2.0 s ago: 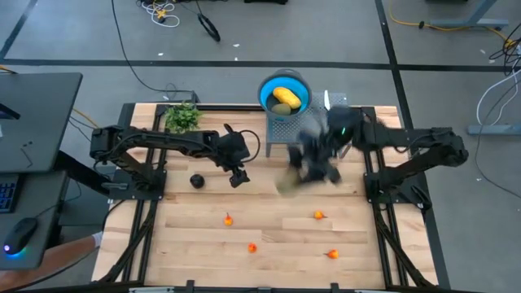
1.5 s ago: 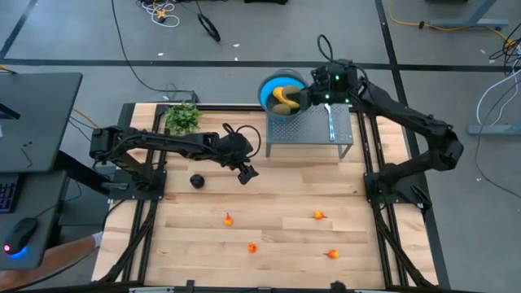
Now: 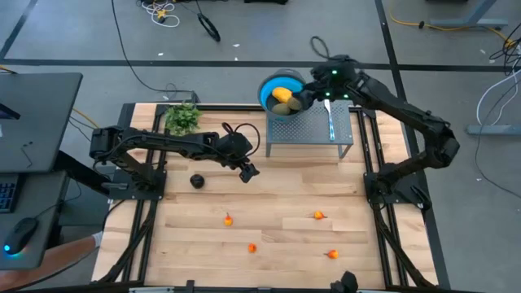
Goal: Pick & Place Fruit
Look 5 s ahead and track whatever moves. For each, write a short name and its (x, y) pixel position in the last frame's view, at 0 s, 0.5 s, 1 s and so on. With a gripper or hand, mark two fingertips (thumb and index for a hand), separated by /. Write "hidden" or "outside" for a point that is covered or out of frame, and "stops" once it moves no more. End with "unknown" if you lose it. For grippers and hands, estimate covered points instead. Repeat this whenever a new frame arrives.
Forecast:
dark round fruit: (197, 181) (197, 181) (197, 181) (197, 181) (202, 188) (252, 179) (267, 169) (271, 159) (277, 171) (282, 168) (292, 114)
robot's left gripper: (250, 161)/(259, 173) (207, 168)/(218, 182) (192, 173)/(204, 186) (187, 180)/(196, 191) (195, 181)/(201, 192) (260, 177)/(265, 180) (275, 159)/(275, 156) (275, 153)/(276, 150) (275, 148)/(276, 146) (261, 168)/(266, 174) (249, 176)/(259, 184)
robot's right gripper: (291, 94)/(302, 87) (293, 126)/(299, 114) (290, 137)/(298, 125) (290, 140)/(298, 128) (290, 141)/(299, 129) (299, 189)/(300, 173) (280, 176)/(284, 154) (267, 165)/(275, 144) (267, 165)/(271, 151) (304, 202)/(297, 194) (287, 91)/(291, 88)

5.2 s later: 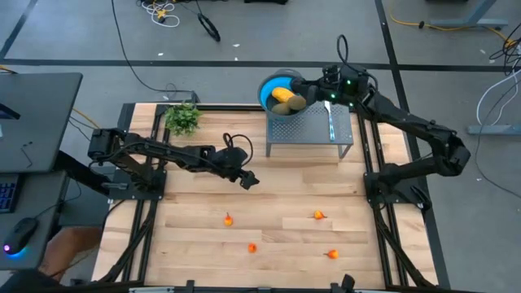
dark round fruit: (298, 85) (301, 87) (286, 85) stops
small orange-red fruit: (228, 221) (228, 221) (228, 221) (228, 221) (229, 220) (231, 219) (240, 205) (259, 169) (279, 132) (294, 96) (284, 86)
robot's left gripper: (249, 175)/(259, 182) (249, 175)/(259, 181) (249, 175)/(259, 181) (230, 194)/(229, 211) (228, 206)/(220, 221) (232, 214)/(226, 224) (236, 217)/(233, 223) (250, 198)/(249, 204) (285, 127)/(286, 127) (295, 101)/(298, 97) (289, 86)/(291, 85)
robot's right gripper: (292, 86)/(299, 83) (296, 89)/(306, 85) (296, 86)/(308, 84) (295, 139)/(301, 127) (290, 190)/(298, 181) (283, 194)/(290, 187) (283, 217)/(288, 206) (280, 207)/(285, 190) (280, 203)/(286, 188) (283, 195)/(289, 181) (283, 191)/(290, 176)

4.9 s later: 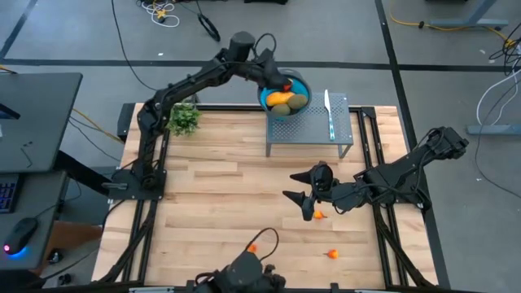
small orange-red fruit: (287, 86) (274, 85) (279, 88) (284, 91) (284, 94) (281, 95) (282, 94) hidden (286, 93) stops
human hand: outside outside outside outside (273, 281)/(252, 283) (275, 280)/(255, 283) (271, 283)/(248, 285) (264, 289)/(238, 289) outside outside outside
robot's left gripper: (289, 87)/(291, 84) (274, 86)/(276, 92) (282, 96)/(277, 103) (280, 93)/(276, 100) (285, 90)/(277, 103) (288, 88)/(279, 101) (286, 81)/(278, 95) (281, 54)/(284, 73) (264, 103)/(268, 123) (259, 112)/(265, 132) (257, 108)/(265, 127)
robot's right gripper: (283, 192)/(290, 177) (283, 190)/(290, 175) (283, 190)/(290, 176) (283, 190)/(291, 176) (283, 190)/(291, 176) (283, 190)/(291, 176) (283, 190)/(291, 176) (298, 191)/(303, 179) (333, 222)/(337, 211) (326, 221)/(326, 210) (324, 218)/(323, 211)

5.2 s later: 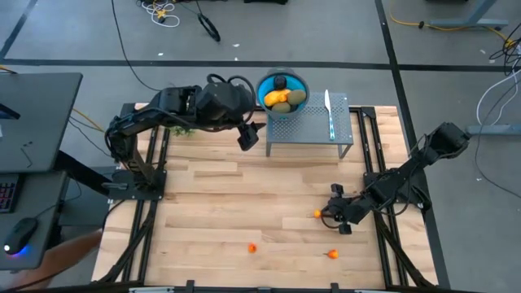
small orange-red fruit: (317, 214) (304, 215) (300, 215) (300, 215) (300, 215) (298, 213) (294, 209) (289, 168) (285, 106) (284, 105) (286, 109)
robot's left gripper: (256, 106)/(265, 125) (246, 103)/(257, 120) (231, 118)/(242, 132) (234, 155)/(245, 168) (238, 164)/(248, 178) (241, 162)/(251, 176) (241, 161)/(251, 174) (237, 158)/(247, 171) (243, 153)/(254, 166) stops
robot's right gripper: (324, 215)/(324, 210) (310, 211)/(310, 209) (310, 208)/(309, 207) (308, 222)/(306, 217) (304, 220)/(300, 211) (301, 218)/(299, 212) (300, 217)/(299, 213) (288, 172)/(289, 167) (285, 105)/(288, 102) (285, 107)/(287, 105) (282, 108)/(287, 103)

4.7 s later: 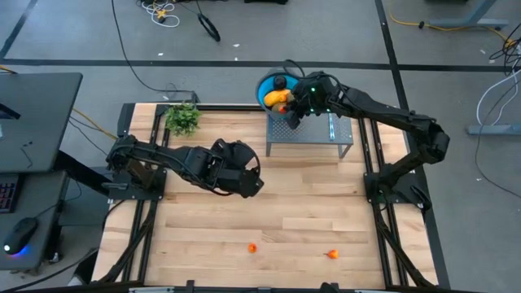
small orange-red fruit: (252, 247) (252, 247) (252, 247) hidden hidden (252, 247) hidden hidden hidden hidden (277, 98)
robot's left gripper: (246, 154)/(258, 166) (248, 156)/(258, 169) (249, 162)/(257, 177) (248, 221)/(253, 238) (250, 243)/(261, 257) (252, 239)/(264, 252) (249, 238)/(260, 249) (251, 243)/(257, 248) (279, 218)/(284, 224) (301, 106)/(307, 111) (273, 84)/(279, 87)
robot's right gripper: (284, 108)/(286, 105) (281, 107)/(287, 100) (286, 102)/(292, 93) (324, 163)/(324, 153) (340, 170)/(339, 162) (340, 171)/(339, 163) (338, 171)/(338, 163) (334, 171)/(334, 163) (335, 176)/(334, 168) (338, 185)/(337, 177) (328, 173)/(329, 166)

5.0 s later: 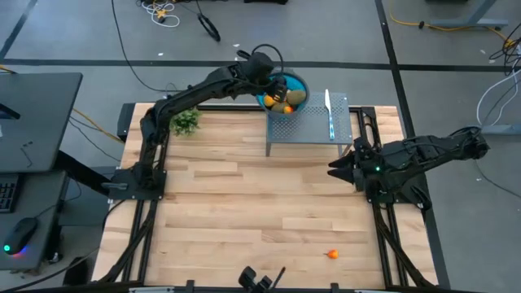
small orange-red fruit: (333, 254) (333, 254) (333, 254) (333, 254) (333, 254) (332, 254) (331, 253) (332, 245) (335, 215) (334, 191) (332, 187)
robot's left gripper: (273, 84)/(279, 87) (273, 85)/(282, 92) (279, 97)/(286, 107) (272, 134)/(280, 145) (247, 151)/(258, 161) (243, 157)/(252, 169) (242, 166)/(253, 177) (242, 168)/(253, 179) (301, 177)/(303, 196) (330, 168)/(326, 196) (336, 177)/(334, 198)
robot's right gripper: (328, 173)/(329, 166) (315, 175)/(318, 169) (322, 199)/(321, 189) (338, 217)/(333, 205) (349, 250)/(337, 238) (343, 259)/(335, 245) (335, 261)/(329, 247) (334, 255)/(332, 247) (333, 221)/(329, 214) (334, 195)/(327, 190) (331, 193)/(325, 188)

